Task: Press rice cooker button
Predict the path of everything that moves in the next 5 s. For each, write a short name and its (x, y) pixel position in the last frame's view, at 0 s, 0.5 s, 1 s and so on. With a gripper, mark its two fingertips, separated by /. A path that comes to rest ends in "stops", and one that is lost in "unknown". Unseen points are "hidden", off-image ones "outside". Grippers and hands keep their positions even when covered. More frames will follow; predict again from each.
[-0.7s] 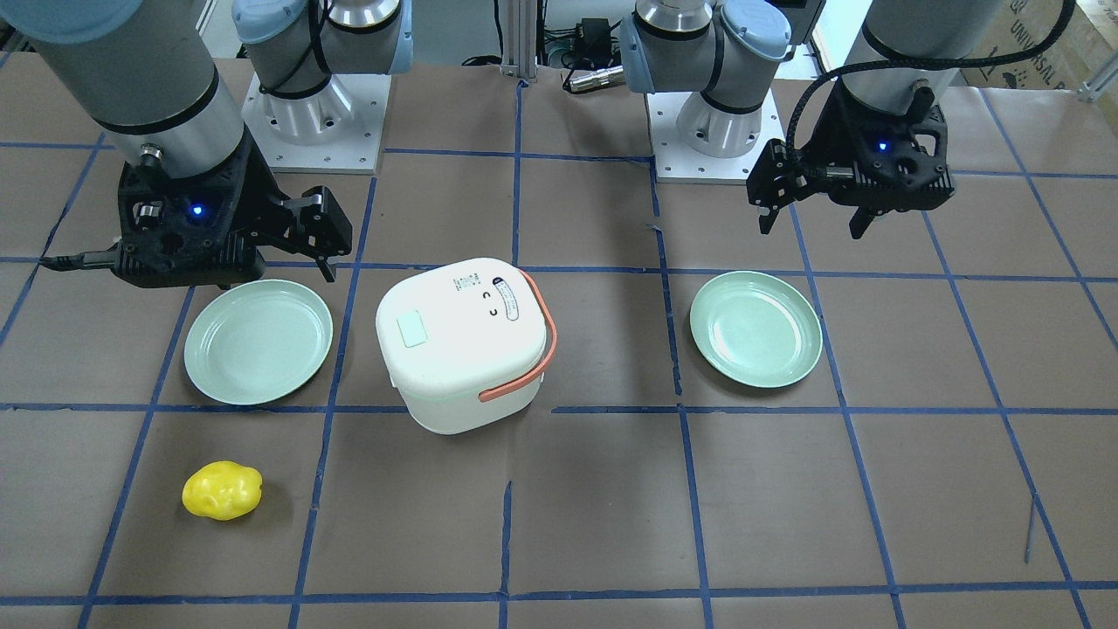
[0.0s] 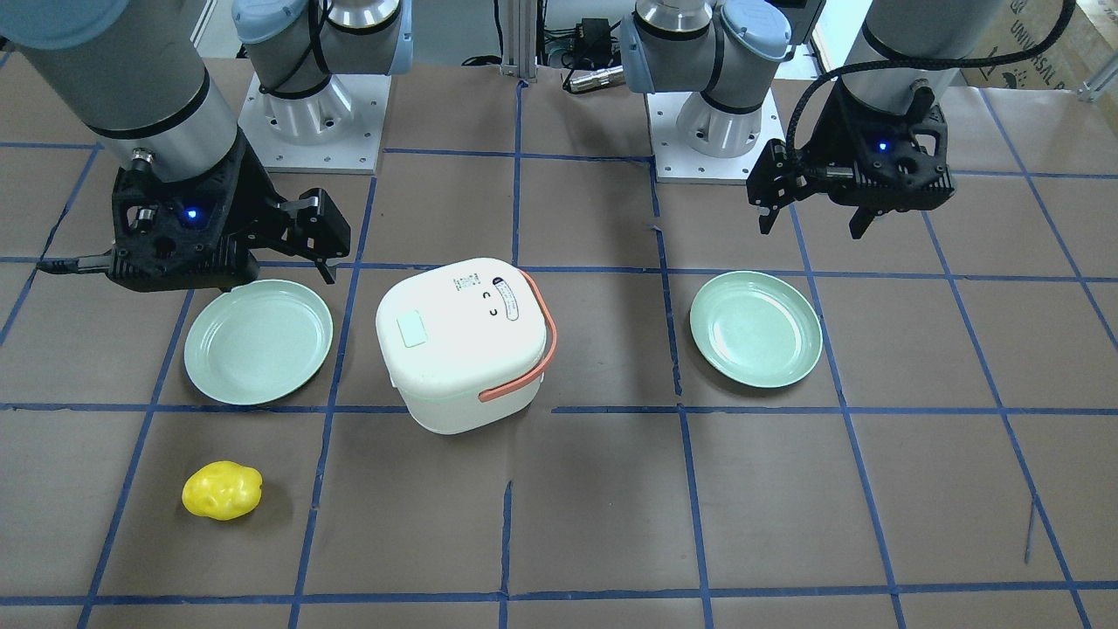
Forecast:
robot's right gripper: (332, 275)/(237, 284) (334, 275)/(238, 284) (334, 276)/(239, 285) (335, 276)/(240, 285) (339, 273)/(244, 282) (349, 269)/(255, 279) (413, 269)/(362, 273) (429, 284)/(429, 284) (409, 305)/(409, 305) (407, 315)/(406, 315) (408, 318)/(408, 318)

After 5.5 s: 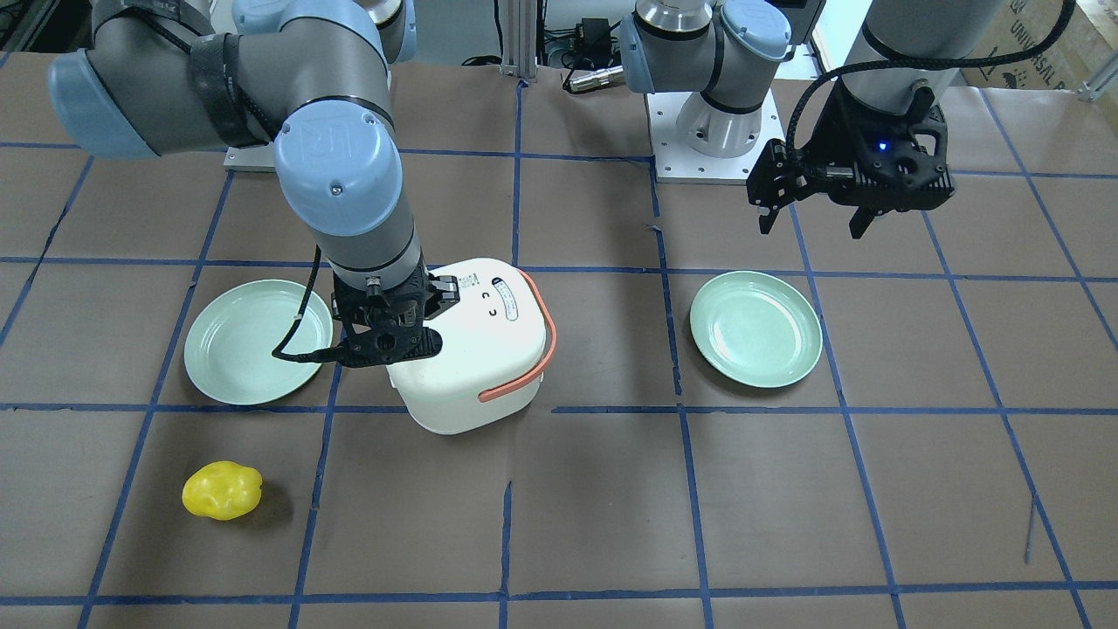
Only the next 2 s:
robot's right gripper: (409, 323)/(409, 323) (409, 324)/(409, 324) (407, 306)/(367, 311) (331, 283)/(231, 294) (328, 280)/(231, 291)

